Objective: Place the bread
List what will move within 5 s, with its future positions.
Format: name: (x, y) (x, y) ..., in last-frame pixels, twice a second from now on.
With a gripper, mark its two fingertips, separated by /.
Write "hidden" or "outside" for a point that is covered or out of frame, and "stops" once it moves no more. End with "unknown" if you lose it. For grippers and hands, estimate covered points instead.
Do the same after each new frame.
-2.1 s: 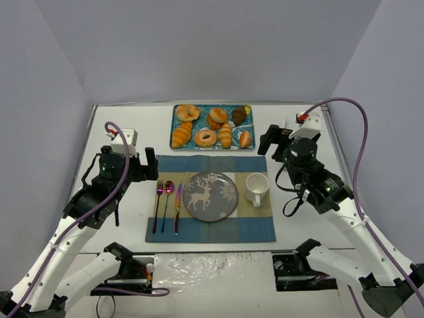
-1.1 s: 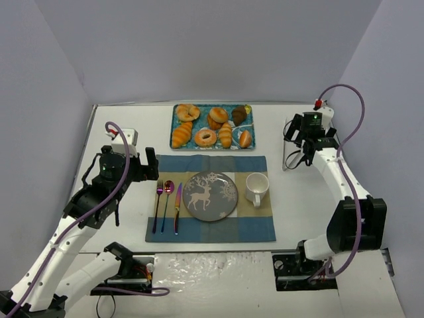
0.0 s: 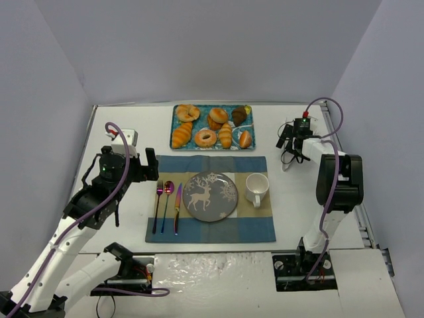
metal tongs: (295, 140) (295, 140) (296, 141) (297, 137) (295, 123) (264, 121) (230, 118) (216, 119) (217, 125) (217, 130) (217, 130)
right gripper: (278, 147)/(302, 156) (277, 148)/(300, 157) (279, 148)/(298, 155) (284, 146)/(297, 151) (282, 136)/(297, 140) (259, 133)/(274, 133) (228, 130)/(242, 129) (211, 131)/(227, 128) (209, 134)/(225, 131) stops

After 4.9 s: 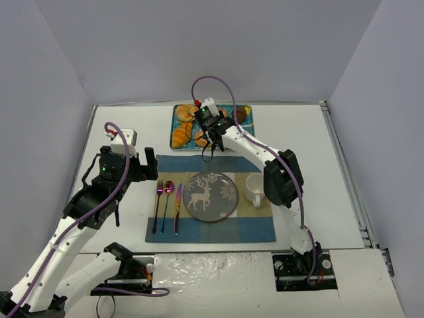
metal tongs: (217, 130) (216, 130) (219, 125) (224, 130) (217, 167) (220, 186) (221, 195) (222, 197) (222, 199) (222, 198) (226, 186)
golden plain bagel: (219, 115) (219, 115) hidden (217, 113) (201, 149) (206, 170) (208, 179) (208, 183) (207, 186) stops
right gripper: (209, 136)/(225, 134) (211, 136)/(223, 134) (216, 135)/(228, 133) (223, 147)/(236, 143) (220, 187)/(233, 178) (223, 205)/(236, 195) (223, 213)/(236, 203) (221, 216)/(238, 202) (219, 219)/(239, 202) (218, 220)/(240, 201) (221, 205)/(243, 190)

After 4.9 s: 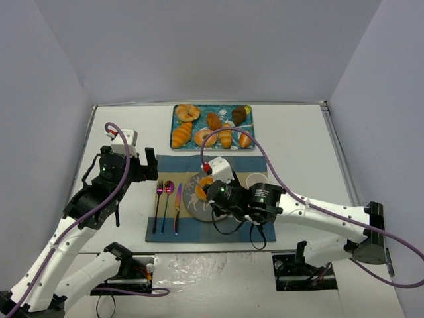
metal tongs: (223, 194) (233, 162) (235, 144) (231, 145) (231, 146) (232, 146) (235, 143) (235, 154) (231, 172) (224, 196) (221, 210)
striped oblong bread roll: (225, 135) (225, 135) (225, 135) hidden hidden (225, 135) (228, 131) (222, 138) (212, 154) (200, 182) (196, 199)
right gripper: (219, 215)/(242, 197) (228, 178)/(248, 169) (229, 155)/(247, 152) (225, 152)/(242, 149) (225, 152)/(241, 150) (227, 153)/(240, 150) (230, 152)/(243, 149) (233, 167)/(245, 161) (233, 189)/(245, 179) (230, 213)/(239, 201) (228, 227)/(236, 214)

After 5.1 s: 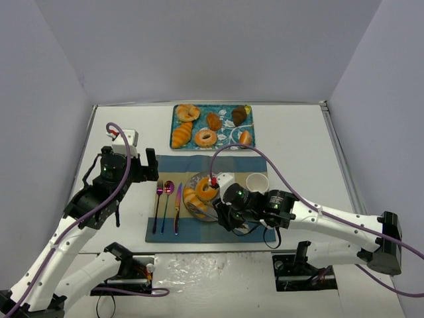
metal tongs: (220, 213) (220, 215) (219, 216) (219, 216) (219, 215) (219, 208) (234, 168) (268, 137) (293, 121) (291, 138) (291, 138)
right gripper: (228, 230)/(236, 217) (227, 233)/(235, 219) (226, 234)/(236, 218) (226, 235)/(236, 218) (225, 235)/(237, 217) (223, 229)/(236, 210) (232, 185)/(252, 173) (259, 151)/(279, 150) (281, 134)/(297, 139) (276, 144)/(297, 151) (274, 146)/(299, 154)

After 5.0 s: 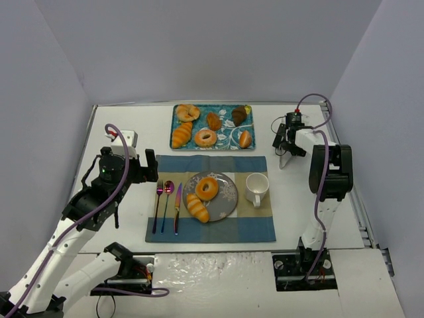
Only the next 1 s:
right gripper: (274, 146)/(299, 154) (278, 131)/(305, 138) (266, 143)/(299, 154)

